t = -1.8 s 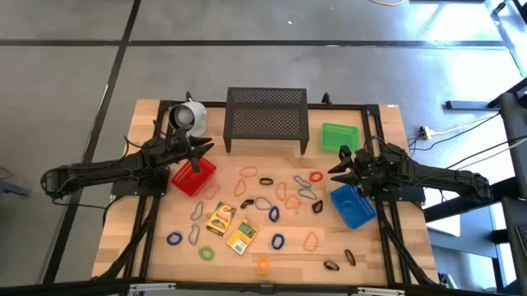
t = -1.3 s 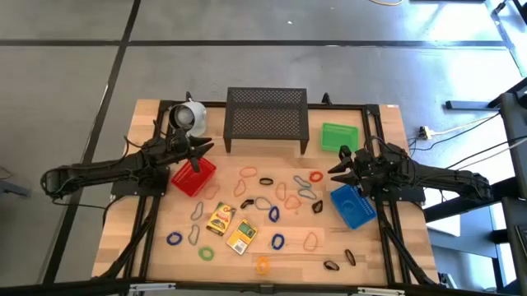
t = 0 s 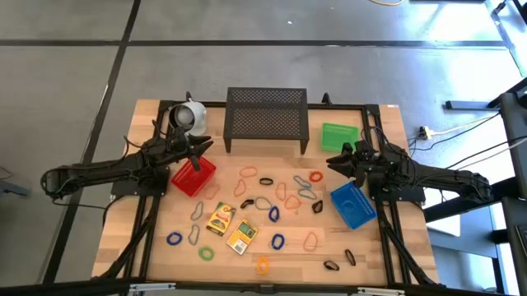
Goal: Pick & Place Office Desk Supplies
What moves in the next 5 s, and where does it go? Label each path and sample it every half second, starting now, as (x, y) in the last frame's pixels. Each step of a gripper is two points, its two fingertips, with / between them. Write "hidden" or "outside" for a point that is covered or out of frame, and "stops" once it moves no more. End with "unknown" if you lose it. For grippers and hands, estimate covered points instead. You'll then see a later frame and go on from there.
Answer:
robot's left gripper: (212, 139)/(214, 142) (208, 135)/(209, 139) (213, 136)/(212, 140) (252, 151)/(252, 154) (267, 157)/(267, 158) (268, 170)/(269, 176) (267, 170)/(268, 179) (266, 165)/(268, 174) (263, 153)/(266, 161) (260, 146)/(263, 155) (251, 139)/(256, 147)
robot's right gripper: (328, 166)/(326, 161) (332, 161)/(330, 157) (332, 152)/(332, 147) (326, 161)/(326, 156) (312, 182)/(313, 177) (309, 204)/(310, 199) (316, 201)/(316, 194) (315, 191)/(314, 178) (316, 186)/(316, 176) (317, 187)/(318, 179) (316, 182)/(317, 181)

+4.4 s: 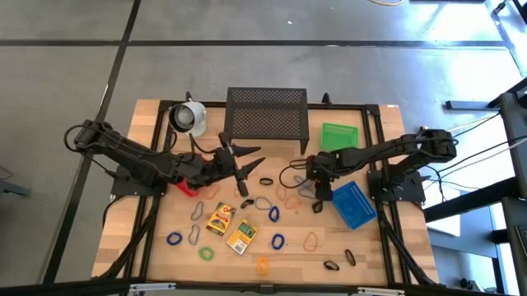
red hair tie: hidden hidden hidden (319, 155) (336, 123) hidden hidden hidden hidden hidden hidden
robot's left gripper: (261, 148)/(265, 157) (254, 140)/(258, 149) (239, 130)/(244, 139) (233, 127)/(238, 136) stops
robot's right gripper: (317, 187)/(318, 179) (316, 183)/(317, 180) (317, 181)/(317, 180) (318, 157)/(319, 157) (334, 124)/(335, 124) (342, 125)/(344, 125) (340, 132)/(342, 132) (339, 134)/(341, 134) (337, 137)/(339, 137) (337, 137)/(339, 136) (332, 139)/(340, 137)

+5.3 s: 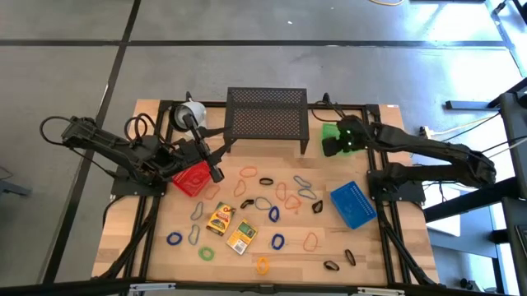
black hair tie: (350, 257) (350, 257) (350, 257) hidden hidden hidden hidden (314, 252) (293, 204) (296, 183) hidden
robot's right gripper: (324, 146)/(330, 145) (312, 187)/(312, 184) (353, 236)/(354, 234) (356, 266)/(361, 262) (346, 260)/(352, 257) (345, 258)/(350, 256) (348, 265)/(348, 264) (308, 258)/(308, 257) (278, 214)/(278, 213) (321, 181)/(321, 180) (344, 201)/(345, 201)

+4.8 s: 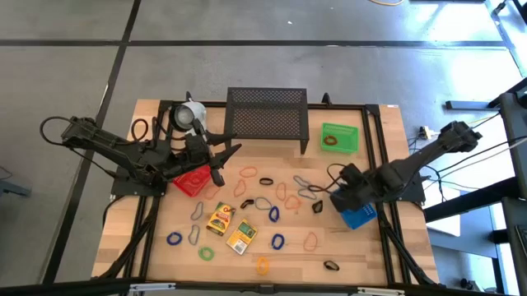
black hair tie: (247, 203) (247, 203) (247, 203) (247, 203) (247, 203) hidden hidden hidden hidden hidden (291, 163)
robot's left gripper: (238, 135)/(242, 144) (238, 135)/(242, 143) (238, 135)/(242, 143) (240, 147)/(243, 155) (242, 194)/(243, 201) (247, 199)/(248, 208) (247, 200)/(248, 209) (251, 202)/(251, 202) (275, 170)/(275, 170) (285, 162)/(285, 162) (290, 163)/(290, 164)
robot's right gripper: (342, 194)/(343, 193) (345, 203)/(346, 203) (346, 205)/(353, 199) (338, 203)/(343, 194) (328, 192)/(334, 184) (327, 190)/(334, 183) (326, 191)/(333, 183) (319, 188)/(325, 181) (296, 174)/(299, 162) (292, 172)/(293, 158) (285, 172)/(287, 158)

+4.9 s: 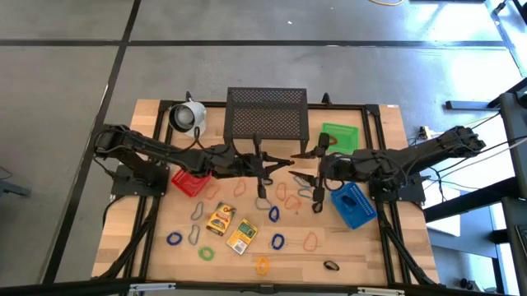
black hair tie: (291, 163) (291, 164) (291, 165) (289, 165) (295, 166) hidden hidden hidden hidden hidden (352, 210)
robot's left gripper: (290, 162)/(290, 163) (290, 164)/(290, 164) (290, 164)/(290, 164) (290, 163)/(290, 164) (286, 154)/(288, 162) (267, 165)/(271, 173) (265, 170)/(269, 177) (264, 179)/(268, 186) (264, 180)/(267, 188) (265, 183)/(266, 190) (267, 188)/(267, 188)
robot's right gripper: (288, 172)/(290, 157) (281, 171)/(284, 156) (282, 169)/(284, 157) (283, 165)/(283, 164) (291, 162)/(291, 161) (328, 195)/(328, 195) (349, 203)/(349, 203) (353, 205)/(354, 204) (351, 208)/(355, 200) (351, 210)/(357, 201) (348, 209)/(352, 202)

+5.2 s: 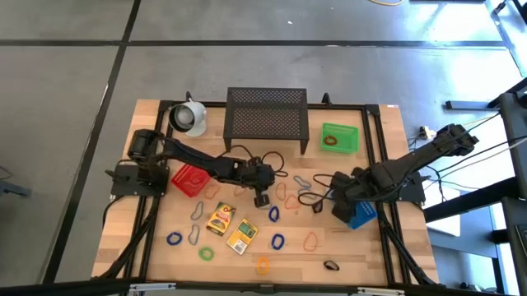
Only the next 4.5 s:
black hair tie: hidden (284, 159) (282, 169) (286, 173) stops
robot's left gripper: (271, 185)/(271, 185) (287, 163)/(287, 163) (285, 171)/(285, 172) (290, 176)/(290, 176) stops
robot's right gripper: (338, 203)/(342, 195) (306, 176)/(311, 168) (288, 179)/(291, 164) (277, 183)/(282, 163) (278, 180)/(281, 165) (280, 173)/(280, 172) (280, 179)/(281, 175) (278, 183)/(282, 165) (278, 183)/(282, 165) (280, 176)/(280, 173)

